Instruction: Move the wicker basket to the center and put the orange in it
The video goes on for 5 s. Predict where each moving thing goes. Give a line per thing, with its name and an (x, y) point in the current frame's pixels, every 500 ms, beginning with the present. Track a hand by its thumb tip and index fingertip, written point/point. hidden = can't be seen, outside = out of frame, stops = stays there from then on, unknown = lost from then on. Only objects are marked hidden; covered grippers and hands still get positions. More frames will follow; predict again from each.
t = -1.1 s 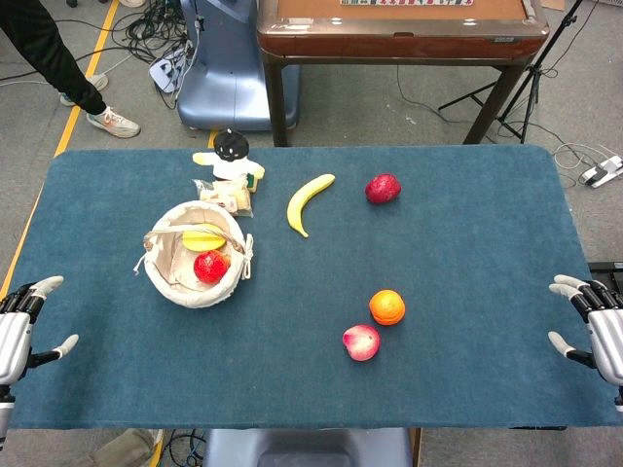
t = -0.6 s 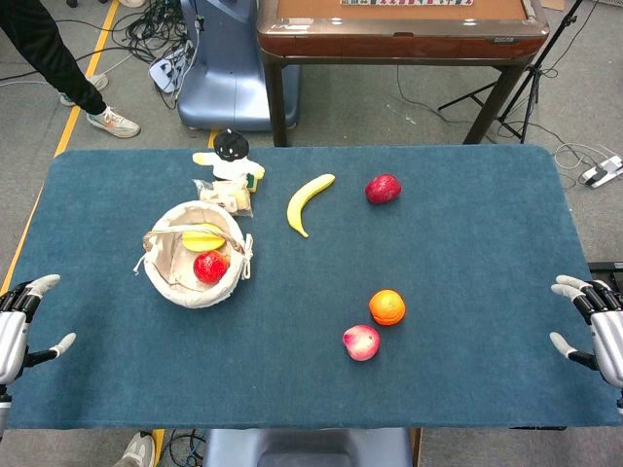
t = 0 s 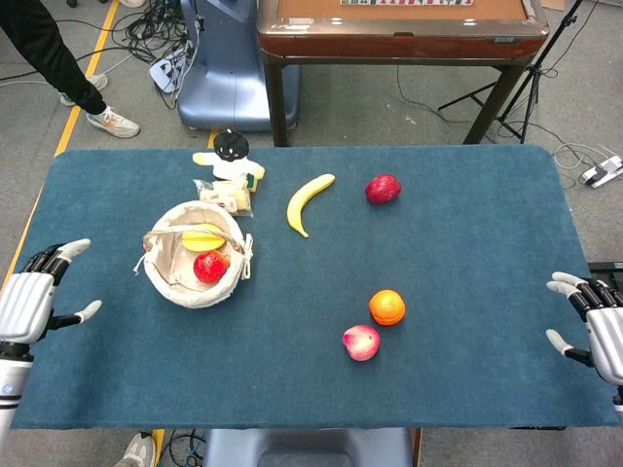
cloth-lined wicker basket: (195, 254) (195, 254) (195, 254) (195, 254) (202, 256) (216, 258) (246, 256) (294, 266) (312, 264) (312, 258) (311, 258)
yellow starfruit: (203, 237) (203, 237) (203, 237) (203, 237) (210, 238) (227, 240) (257, 237) (302, 250) (316, 248) (313, 241) (311, 241)
red pomegranate: (211, 267) (211, 267) (211, 267) (211, 267) (217, 268) (233, 270) (262, 269) (308, 280) (323, 278) (323, 271) (321, 271)
left robot hand: (100, 303)/(91, 242) (153, 271)/(156, 205) (189, 260)/(193, 203) (199, 256)/(198, 216) (201, 257)/(200, 222) (214, 253)/(209, 219) (248, 253)/(243, 218) (297, 261)/(297, 227) (316, 262)/(320, 227) (302, 261)/(316, 211) (257, 251)/(269, 189)
right robot hand: (547, 332)/(547, 284) (524, 339)/(517, 293) (528, 338)/(523, 293) (531, 339)/(526, 293) (531, 339)/(526, 294) (534, 339)/(530, 295) (537, 340)/(533, 295) (545, 343)/(542, 297) (554, 346)/(553, 300) (554, 346)/(552, 299) (543, 342)/(538, 295)

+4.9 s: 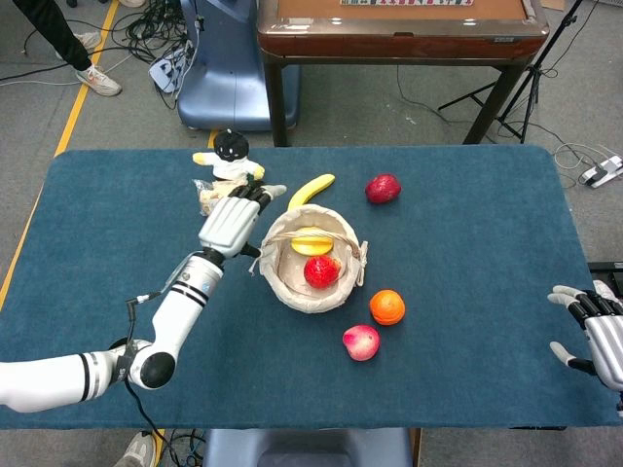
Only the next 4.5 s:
orange: (386, 307) (386, 307) (386, 307) (386, 307) (389, 312) (386, 306) (354, 295) (327, 288) (311, 286) (311, 286)
left robot hand: (272, 251)/(285, 189) (201, 253)/(204, 192) (160, 262)/(158, 200) (145, 269)/(141, 205) (143, 272)/(138, 209) (141, 272)/(135, 209) (138, 271)/(132, 207) (133, 272)/(126, 207) (122, 274)/(113, 210) (98, 285)/(87, 223)
right robot hand: (551, 343)/(548, 297) (512, 336)/(498, 287) (454, 332)/(429, 285) (420, 328)/(392, 285) (404, 325)/(383, 291) (401, 319)/(380, 284) (371, 309)/(351, 271) (352, 304)/(327, 264) (383, 306)/(360, 262) (459, 303)/(445, 253)

